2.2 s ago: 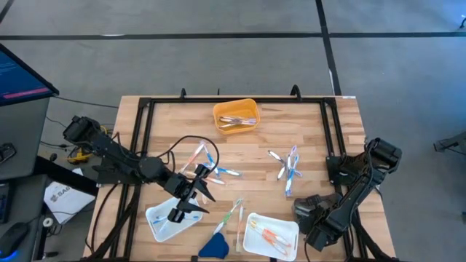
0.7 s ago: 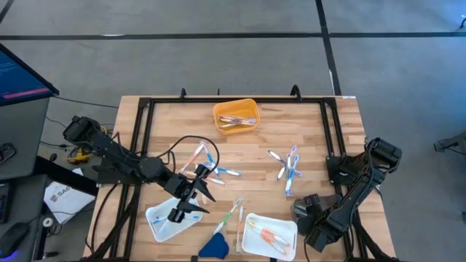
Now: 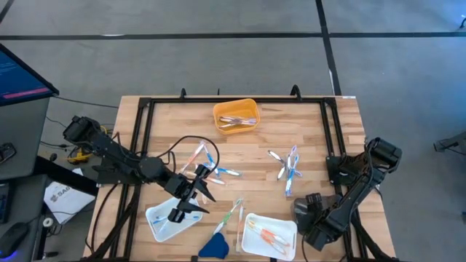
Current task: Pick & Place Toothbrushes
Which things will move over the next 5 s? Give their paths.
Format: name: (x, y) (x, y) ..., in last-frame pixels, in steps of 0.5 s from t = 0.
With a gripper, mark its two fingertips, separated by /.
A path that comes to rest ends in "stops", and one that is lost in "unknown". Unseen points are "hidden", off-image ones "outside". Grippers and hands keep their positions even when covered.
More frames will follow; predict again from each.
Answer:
robot's right gripper: (313, 221)/(311, 211) (311, 224)/(309, 215) (316, 213)/(315, 210) (317, 213)/(316, 210) (315, 218)/(314, 216) (320, 215)/(320, 214) (332, 217)/(332, 217) (338, 211)/(338, 211) (335, 209)/(335, 209) (331, 206)/(331, 206) (330, 208)/(330, 208)

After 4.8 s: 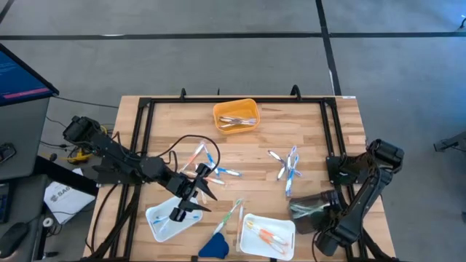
robot's right gripper: (330, 211)/(330, 211) (328, 205)/(328, 205) (330, 210)/(330, 207) (329, 207)/(330, 197) (331, 204)/(331, 197) (330, 204)/(331, 198) (329, 203)/(329, 202) (325, 206)/(325, 206) (326, 207)/(326, 206) (325, 207)/(326, 198) (326, 205)/(327, 196)

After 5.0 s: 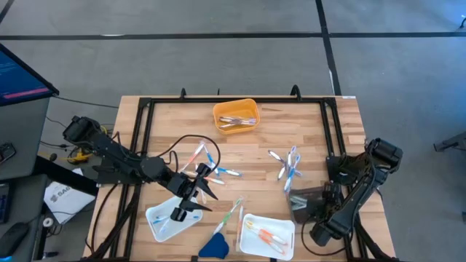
dark translucent bin: (313, 206) (320, 197) (317, 199) stops
robot's right gripper: (326, 205)/(327, 196) (333, 201)/(334, 198) (332, 204)/(332, 202) (330, 200)/(330, 198) (326, 201)/(326, 199) (326, 201)/(325, 196) (326, 201)/(325, 196) (316, 204)/(315, 199) (316, 204)/(317, 199) (327, 206)/(329, 202) (330, 205)/(333, 202)

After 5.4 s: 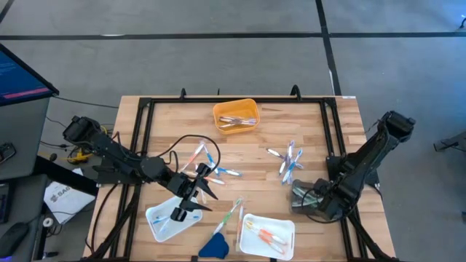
robot's left gripper: (218, 200)/(212, 210) (218, 200)/(212, 210) (218, 200)/(212, 210) (218, 200)/(212, 210) (218, 200)/(212, 210) (218, 200)/(212, 210) (221, 193)/(217, 203) (227, 184)/(224, 193) (232, 164)/(232, 172) (231, 165)/(231, 172) (230, 161)/(230, 169)
robot's right gripper: (331, 204)/(333, 200) (330, 201)/(333, 198) (328, 197)/(332, 193) (323, 200)/(326, 196) (315, 191)/(318, 187) (283, 172)/(286, 167) (256, 177)/(255, 170) (263, 195)/(260, 189) (263, 195)/(260, 189) (263, 195)/(260, 189) (259, 184)/(256, 178)

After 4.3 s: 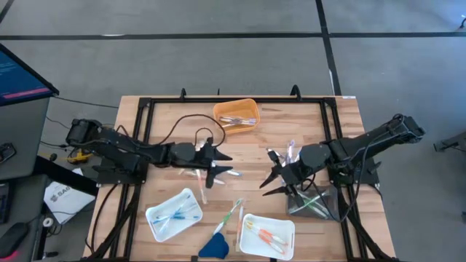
light blue and white toothbrush: (222, 170) (222, 170) (222, 170) (222, 170) (222, 170) (222, 170) (222, 170) (223, 169) (228, 167) (235, 163) (249, 155)
blue and white toothbrush: (210, 159) (210, 159) (210, 159) (210, 159) (210, 159) (210, 159) (210, 159) (211, 158) (213, 157) (217, 155) (230, 148)
robot's left gripper: (233, 159)/(233, 167) (231, 165)/(230, 173) (227, 151)/(228, 159) (227, 149)/(227, 157) (230, 163)/(228, 170) (226, 169)/(224, 175) (227, 169)/(225, 176) (226, 168)/(224, 175) (227, 170)/(227, 170) (241, 164)/(240, 164) (254, 155)/(254, 156)
robot's right gripper: (263, 195)/(260, 189) (262, 193)/(259, 187) (253, 164)/(251, 158) (253, 116)/(253, 110) (258, 102)/(260, 98) (258, 103)/(260, 98) (260, 104)/(261, 99) stops

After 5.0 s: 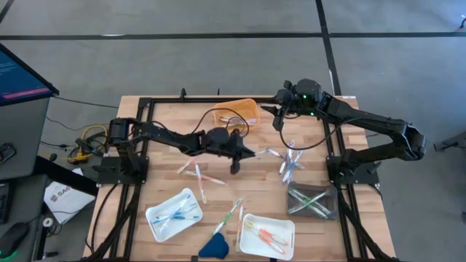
light blue and white toothbrush: (250, 154) (250, 154) (229, 160) (212, 182) (190, 206) (182, 211) stops
robot's left gripper: (254, 155)/(254, 155) (255, 153)/(255, 153) (230, 158)/(230, 159) (211, 180)/(211, 180) (190, 204)/(190, 205) (182, 213)/(182, 213) (184, 211)/(184, 212) (185, 209)/(185, 211) (186, 207)/(186, 213) (200, 176)/(200, 183) (204, 152)/(205, 158)

